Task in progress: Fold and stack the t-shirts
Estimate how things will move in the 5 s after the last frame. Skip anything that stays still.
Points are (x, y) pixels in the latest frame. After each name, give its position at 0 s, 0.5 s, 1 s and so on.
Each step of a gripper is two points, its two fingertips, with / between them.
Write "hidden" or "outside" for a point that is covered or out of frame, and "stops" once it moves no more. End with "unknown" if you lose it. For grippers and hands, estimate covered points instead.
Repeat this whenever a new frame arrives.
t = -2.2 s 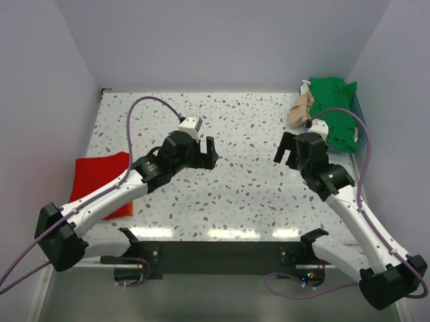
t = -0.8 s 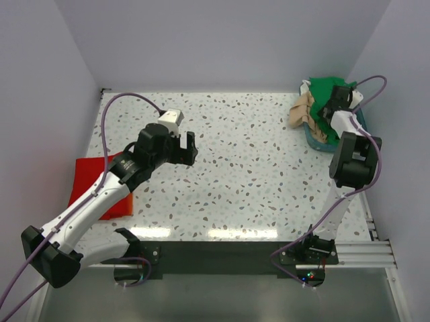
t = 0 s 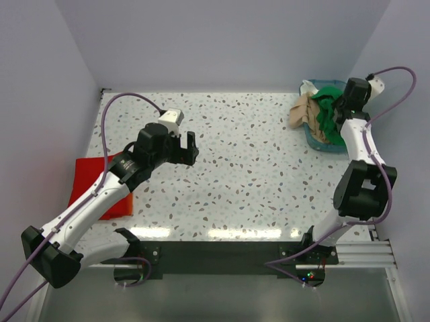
green t-shirt: (331, 113) (311, 114) (277, 116) (241, 131) (246, 155) (246, 156) (245, 156) (237, 156) (232, 155) (228, 152) (220, 151)
robot's left gripper: (174, 146)/(198, 151) (175, 146)/(198, 151) (175, 146)/(198, 149) (177, 147)/(200, 148) (193, 172)/(211, 171) (213, 173)/(224, 172) (218, 173)/(218, 173) (202, 168)/(202, 168) (181, 162)/(181, 162) (154, 158)/(154, 158) (149, 163)/(149, 163)
robot's right gripper: (340, 103)/(342, 105) (339, 86)/(340, 88) (276, 77)/(278, 77) (261, 97)/(262, 97) (277, 139)/(289, 145) (273, 151)/(286, 156) (266, 154)/(278, 159) (263, 163)/(274, 166) (275, 153)/(275, 153) (295, 130)/(295, 130) (286, 170)/(292, 173)

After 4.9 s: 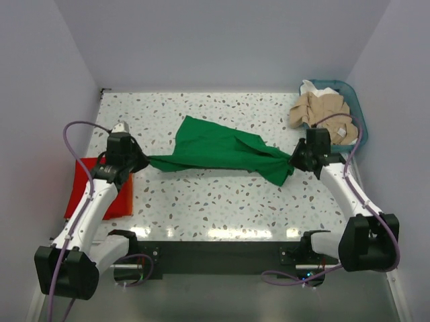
green t-shirt: (220, 150) (219, 155) (219, 155) (219, 155) (219, 155) (219, 155) (220, 154) (223, 153) (224, 154) (214, 159) (214, 160)
robot's left gripper: (148, 159)/(148, 159) (155, 176)/(155, 176) (157, 174)/(157, 174) (157, 174)/(157, 174) (157, 174)/(157, 174) (157, 174)/(157, 174) (155, 167)/(155, 167) (138, 130)/(138, 130) (128, 125)/(128, 125) (136, 137)/(136, 137) (139, 144)/(139, 144)
robot's right gripper: (288, 160)/(292, 162) (267, 161)/(278, 165) (262, 153)/(277, 155) (252, 155)/(267, 154) (251, 163)/(265, 160) (260, 163)/(261, 163) (272, 151)/(272, 151) (309, 101)/(309, 101) (295, 81)/(295, 81) (258, 105)/(272, 108) (250, 177)/(261, 178)

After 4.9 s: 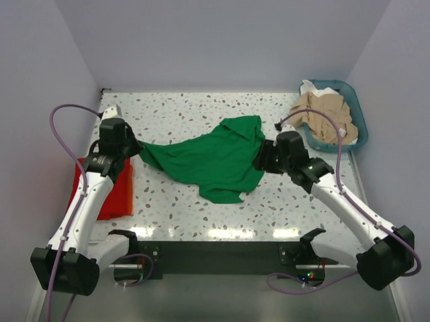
green t-shirt: (214, 160) (214, 160) (214, 160) (213, 159) (218, 153) (222, 150) (218, 158) (203, 92) (202, 68) (204, 115) (206, 134)
robot's left gripper: (138, 143)/(138, 143) (139, 144)/(139, 144) (139, 145)/(139, 145) (140, 148)/(140, 148) (138, 143)/(138, 143) (122, 116)/(122, 116) (133, 83)/(133, 83) (134, 27)/(134, 27) (117, 40)/(117, 40) (142, 148)/(142, 148) (136, 174)/(138, 171)
robot's right gripper: (253, 162)/(265, 164) (241, 193)/(251, 194) (233, 200)/(243, 200) (238, 199)/(239, 199) (274, 152)/(274, 152) (338, 105)/(338, 105) (287, 63)/(287, 63) (276, 21)/(276, 21) (292, 47)/(292, 47) (273, 159)/(274, 159) (273, 189)/(273, 189)

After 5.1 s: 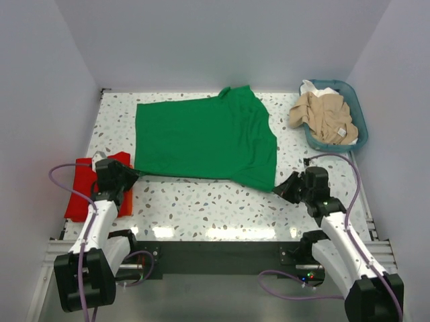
green t-shirt: (207, 139) (208, 142) (208, 143) (208, 143) (219, 146) stops
robot's left gripper: (134, 177)/(138, 172) (132, 184)/(139, 175) (137, 182)/(142, 176) (144, 181)/(149, 175) (147, 180)/(152, 174) (145, 192)/(150, 185) (147, 198)/(151, 192) (148, 195)/(148, 195) (147, 190)/(147, 190) stops
robot's right gripper: (273, 190)/(274, 190) (273, 179)/(282, 184) (268, 137)/(275, 140) (270, 144)/(276, 147) (284, 148)/(289, 153) (289, 141)/(297, 147) (288, 157)/(296, 163) (285, 177)/(294, 184) (284, 197)/(292, 205) (278, 203)/(285, 211) (283, 199)/(283, 199)

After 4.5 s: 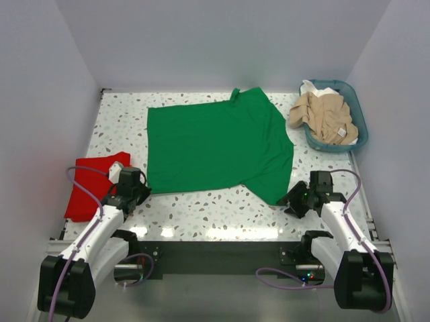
green t-shirt: (220, 146) (220, 144) (220, 141) (220, 137) (220, 133) (220, 131) stops
robot's left gripper: (147, 191)/(147, 191) (147, 189)/(147, 189) (149, 177)/(149, 177) (152, 162)/(152, 162) (147, 155)/(147, 155) (149, 148)/(149, 148) (148, 146)/(148, 146) (149, 146)/(149, 146) (148, 144)/(148, 144) (142, 148)/(152, 138) (157, 156)/(164, 149)
robot's right gripper: (278, 202)/(284, 210) (283, 198)/(283, 198) (287, 171)/(287, 171) (284, 143)/(284, 144) (272, 133)/(272, 133) (274, 125)/(274, 125) (273, 124)/(273, 124) (273, 121)/(273, 121) (273, 119)/(273, 119) (267, 114)/(276, 120) (249, 136)/(257, 140)

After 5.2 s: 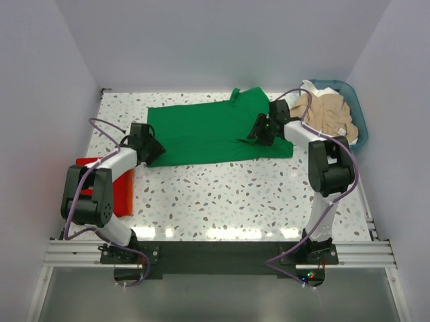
green t-shirt: (220, 129) (220, 129) (220, 129) (220, 129) (220, 129) (220, 129) (220, 129) (220, 129) (220, 130) (216, 135) (222, 154)
robot's left gripper: (157, 158)/(164, 151) (157, 157)/(164, 151) (157, 157)/(164, 151) (157, 155)/(164, 149) (157, 155)/(165, 148) (159, 155)/(166, 148) (159, 155)/(166, 149) (160, 155)/(167, 149) (158, 159)/(163, 154) (154, 166)/(159, 160) (146, 185)/(151, 180)
robot's right gripper: (248, 138)/(257, 142) (247, 139)/(256, 144) (242, 125)/(251, 130) (234, 115)/(242, 121) (238, 118)/(247, 124) (254, 126)/(255, 127) (237, 126)/(239, 127) (237, 119)/(245, 123) (269, 136)/(278, 140) (272, 152)/(280, 158) (280, 181)/(286, 187)

